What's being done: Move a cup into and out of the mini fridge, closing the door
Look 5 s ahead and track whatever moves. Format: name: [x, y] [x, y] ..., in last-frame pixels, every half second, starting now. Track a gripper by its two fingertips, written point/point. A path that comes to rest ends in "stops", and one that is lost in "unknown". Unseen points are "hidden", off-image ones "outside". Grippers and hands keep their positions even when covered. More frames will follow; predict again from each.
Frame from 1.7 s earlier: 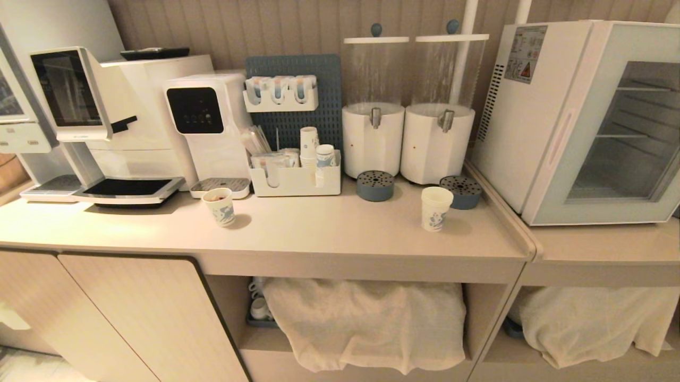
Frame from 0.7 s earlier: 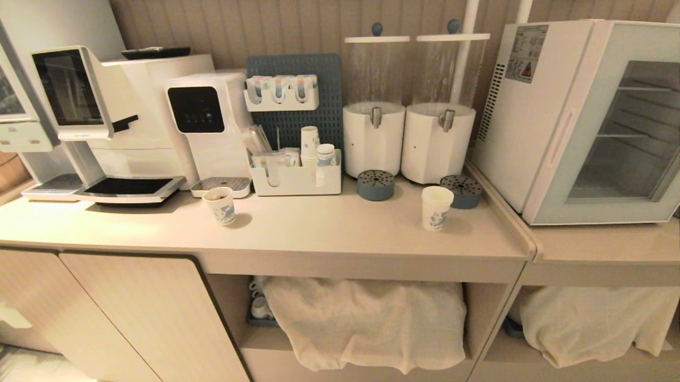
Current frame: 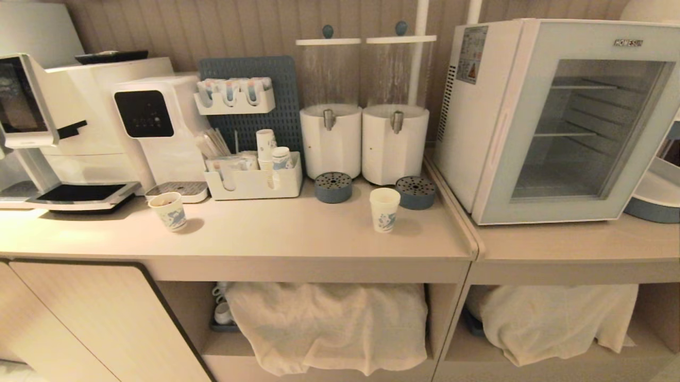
mini fridge glass door: [583, 122] [530, 121] [479, 121] [433, 123] [376, 132] [339, 138] [340, 134] [346, 133] [356, 132] [377, 130] [400, 129]
white paper cup with blue print: [385, 210] [337, 212] [289, 215] [237, 224] [175, 250] [134, 265] [144, 254] [153, 249] [162, 246] [180, 239] [201, 231]

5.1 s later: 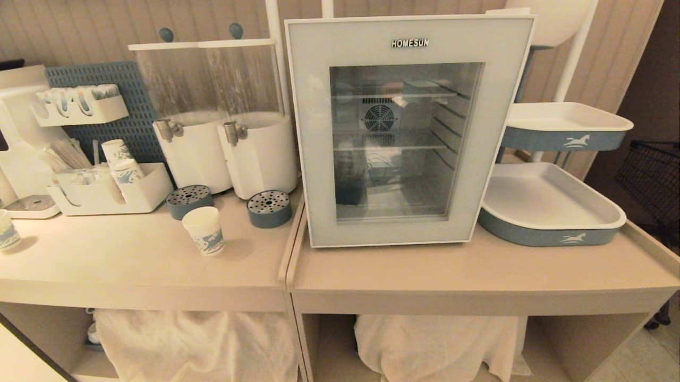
robot's left gripper: outside outside outside outside outside [167, 168]/[163, 169] [241, 195]/[233, 208] [255, 172]/[257, 196] [283, 168]/[285, 194] [300, 181]/[301, 206] [291, 176]/[292, 201]

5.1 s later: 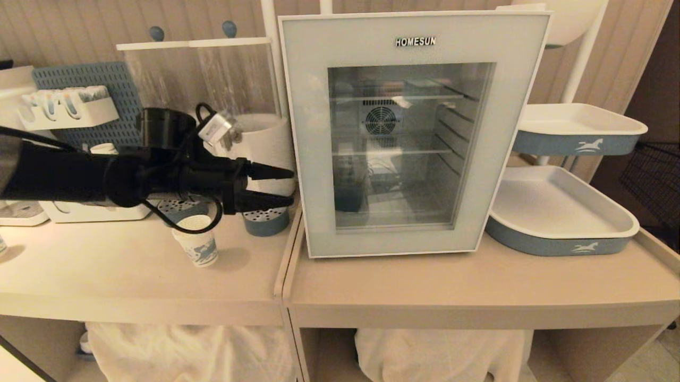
mini fridge glass door: [407, 133] [407, 133] [407, 133] [408, 133] [409, 135] [411, 143] [472, 190] [574, 199] [595, 189] stops
robot's left gripper: [286, 170]/[287, 196] [285, 167]/[290, 191] [305, 176]/[308, 198] [311, 177]/[309, 197] [309, 184]/[301, 204] [308, 194]/[294, 221] [383, 267]/outside [344, 276]/outside [50, 136]/[112, 139] outside outside

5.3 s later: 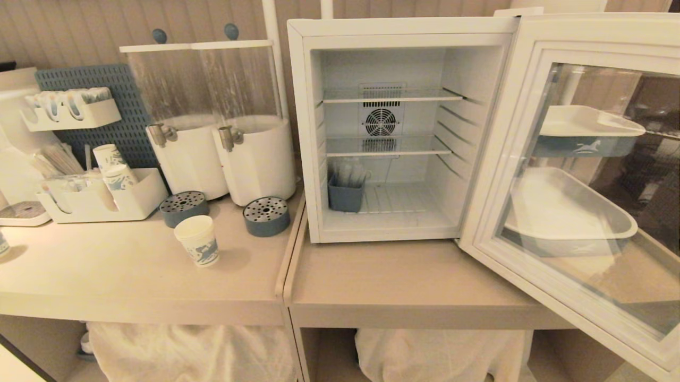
mini fridge glass door: [597, 185] [596, 184] [590, 175] [601, 168] [624, 164] [647, 161] [662, 186] [671, 223] [676, 236] [677, 238] hidden
white paper cup with blue print: [197, 241] [197, 241] [205, 232] [228, 224] [260, 221] [309, 218] [357, 215] [406, 213] [437, 214] [440, 217] [446, 228]

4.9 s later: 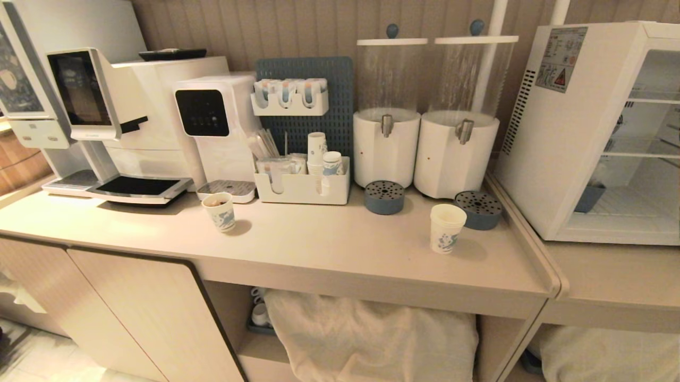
white paper cup with blue print: [446, 228] [446, 228] [446, 228] [446, 228] [446, 228] [446, 228] [446, 228] [444, 226] [444, 226] [467, 219] [498, 209]
robot's right gripper: outside outside outside [567, 163]/[567, 163] [495, 222]/[501, 210] [461, 246]/[473, 227] [445, 262]/[458, 241] [439, 251]/[453, 231] [430, 244]/[444, 223] [429, 238]/[439, 224] [445, 232]/[452, 222]

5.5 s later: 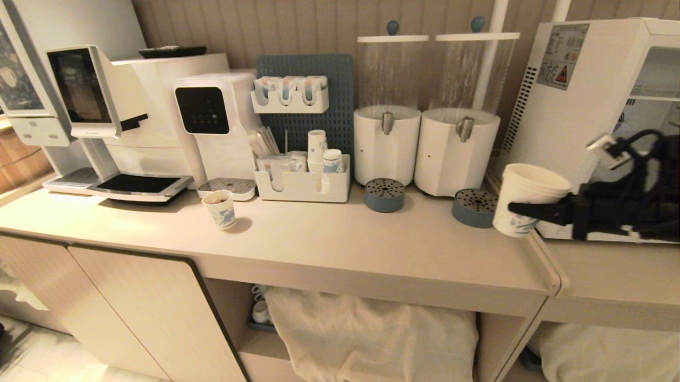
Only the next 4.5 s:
mini fridge glass door: hidden hidden hidden hidden hidden hidden [661, 223] [653, 201] stops
robot's right gripper: [507, 208]/[515, 198] outside outside outside outside outside outside outside outside outside

